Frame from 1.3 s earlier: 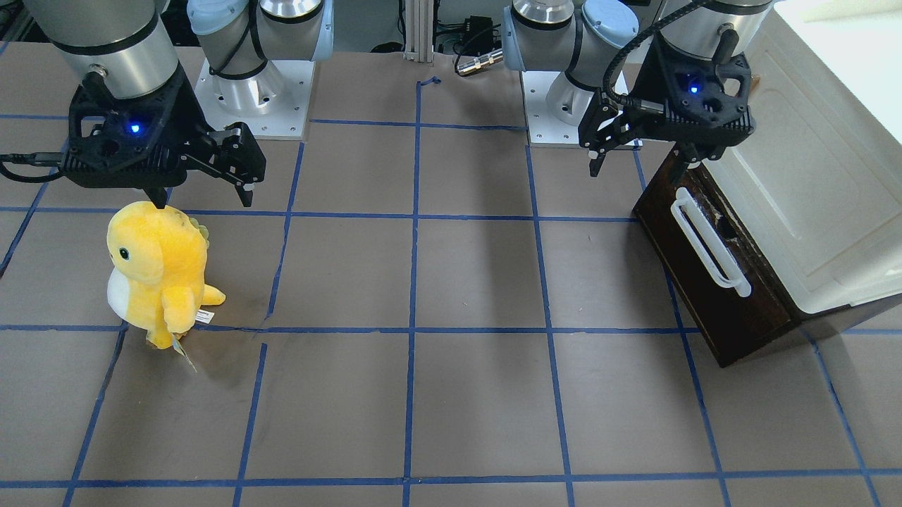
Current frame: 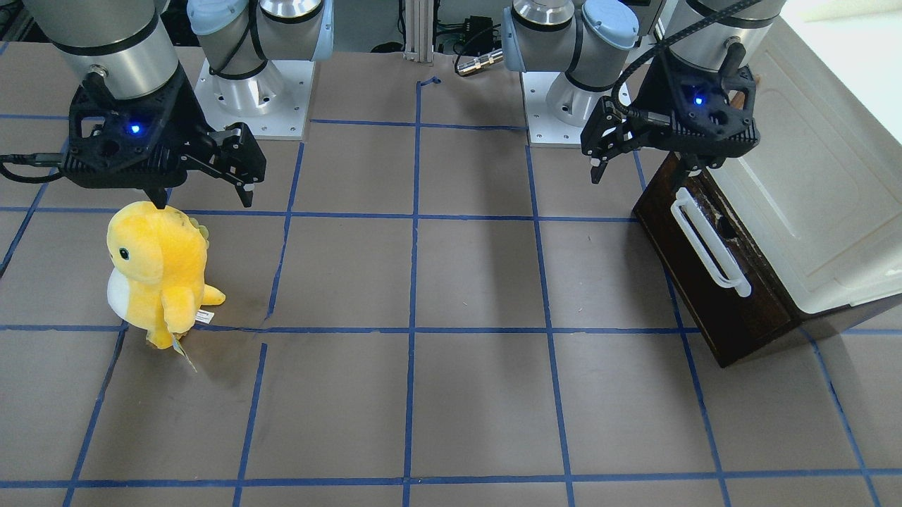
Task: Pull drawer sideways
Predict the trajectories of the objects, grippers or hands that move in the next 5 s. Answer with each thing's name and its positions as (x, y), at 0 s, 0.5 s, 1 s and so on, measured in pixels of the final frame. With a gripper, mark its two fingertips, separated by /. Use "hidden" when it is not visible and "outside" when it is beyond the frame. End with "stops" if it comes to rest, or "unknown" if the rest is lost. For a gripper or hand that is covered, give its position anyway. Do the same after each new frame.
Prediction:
right gripper: (595, 183)/(678, 183) (607, 213)/(684, 214) (619, 243)/(690, 244) (632, 274)/(696, 275) (647, 279)/(703, 270) (663, 283)/(710, 262) (681, 284)/(713, 254) (691, 284)/(712, 249) (694, 284)/(710, 247) (697, 283)/(709, 245) (704, 282)/(711, 245)

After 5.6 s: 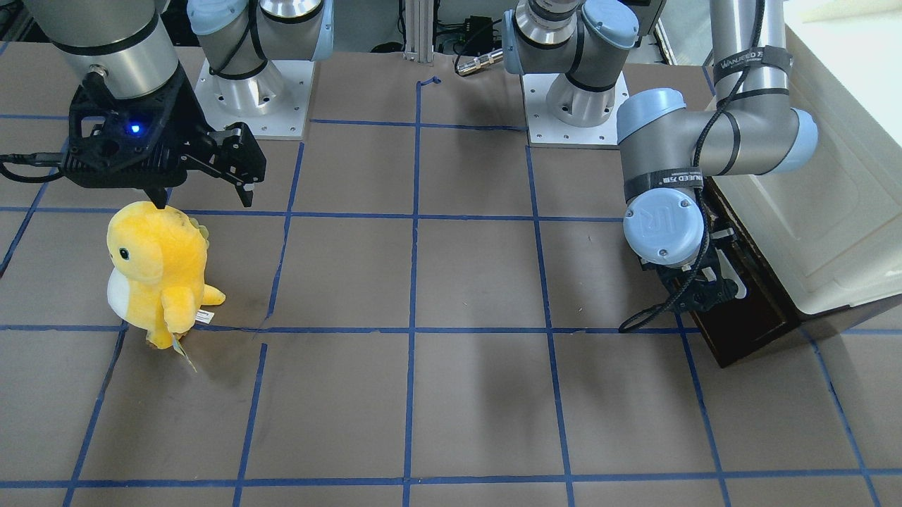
dark wooden drawer with white handle: (779, 237) (779, 237) (779, 237) (777, 238) (770, 240) (764, 241) (757, 243) (752, 244) (748, 245) stops
right gripper: (715, 279)/(715, 244) (720, 275)/(716, 241) (722, 274)/(716, 240) (720, 275)/(713, 241) (714, 276)/(706, 242) (707, 277)/(699, 243) (701, 278)/(692, 244) (695, 279)/(685, 245) (692, 280)/(682, 246) stops

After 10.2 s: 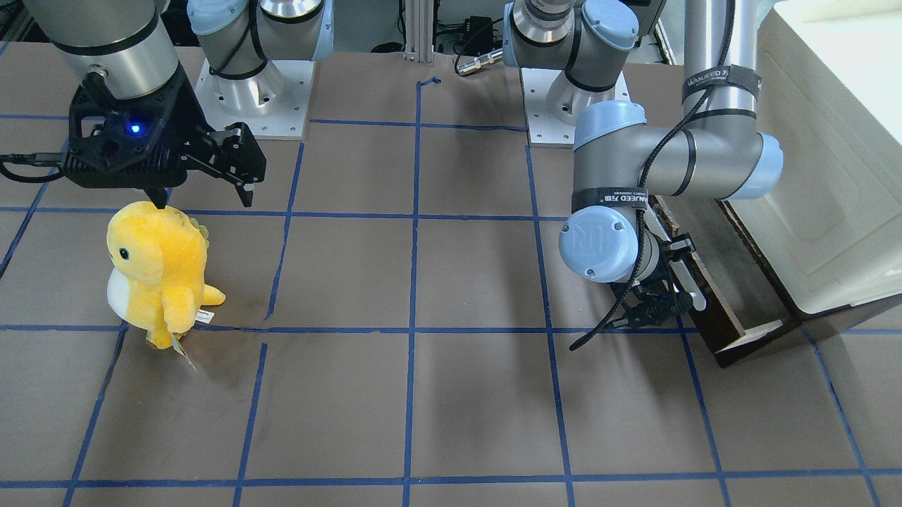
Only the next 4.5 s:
dark wooden drawer with white handle: (738, 248) (732, 250) (726, 251) (720, 253) (713, 254) stops
right gripper: (681, 284)/(672, 249) (675, 286)/(666, 250) (668, 287)/(659, 252) (662, 288)/(652, 253) (655, 289)/(645, 254) (650, 289)/(642, 254) (636, 285)/(647, 251) (596, 263)/(658, 245) (599, 220)/(675, 212) (600, 190)/(686, 190)

